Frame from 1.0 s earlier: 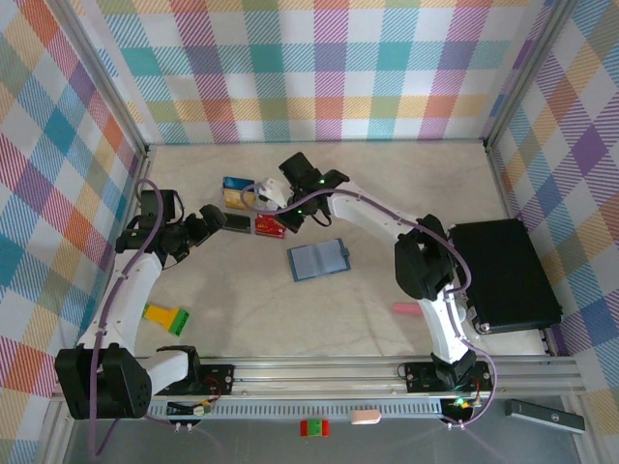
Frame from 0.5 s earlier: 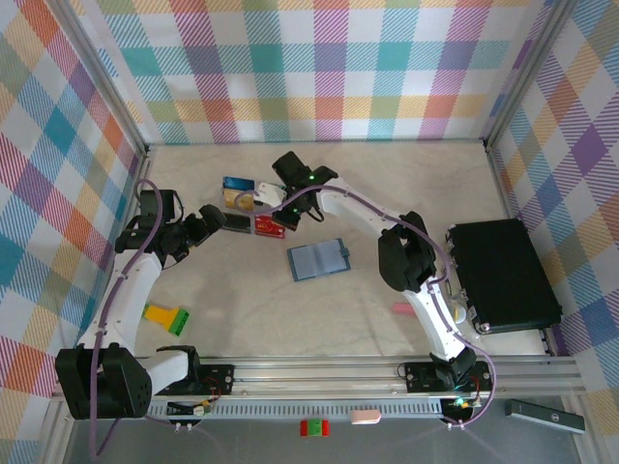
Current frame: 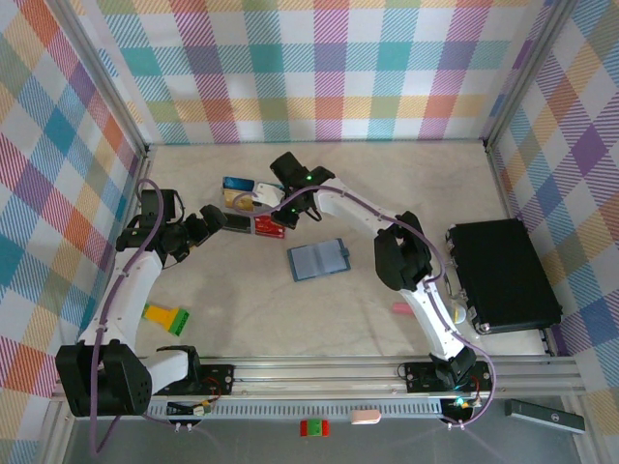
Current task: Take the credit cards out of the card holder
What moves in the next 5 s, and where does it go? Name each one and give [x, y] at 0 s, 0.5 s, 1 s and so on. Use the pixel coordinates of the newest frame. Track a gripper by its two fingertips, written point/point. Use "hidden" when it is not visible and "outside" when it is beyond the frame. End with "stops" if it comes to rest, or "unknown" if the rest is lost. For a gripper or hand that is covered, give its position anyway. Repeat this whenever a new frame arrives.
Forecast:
robot's left gripper: [193, 243]/[219, 221] [195, 243]/[220, 221] [198, 241]/[223, 220] [200, 244]/[224, 221] [200, 244]/[224, 221] [200, 244]/[224, 221] [200, 244]/[224, 221] [197, 232]/[222, 210] [180, 223]/[211, 207] [173, 246]/[206, 234] [188, 234]/[222, 229]
robot's right gripper: [276, 220]/[277, 218] [276, 222]/[278, 217] [285, 225]/[299, 215] [290, 259]/[310, 254] [298, 265]/[319, 260] [304, 263]/[316, 261] [305, 257]/[317, 255] [314, 206]/[345, 204] [388, 210]/[425, 211] [414, 231]/[450, 234] [408, 225]/[442, 224]

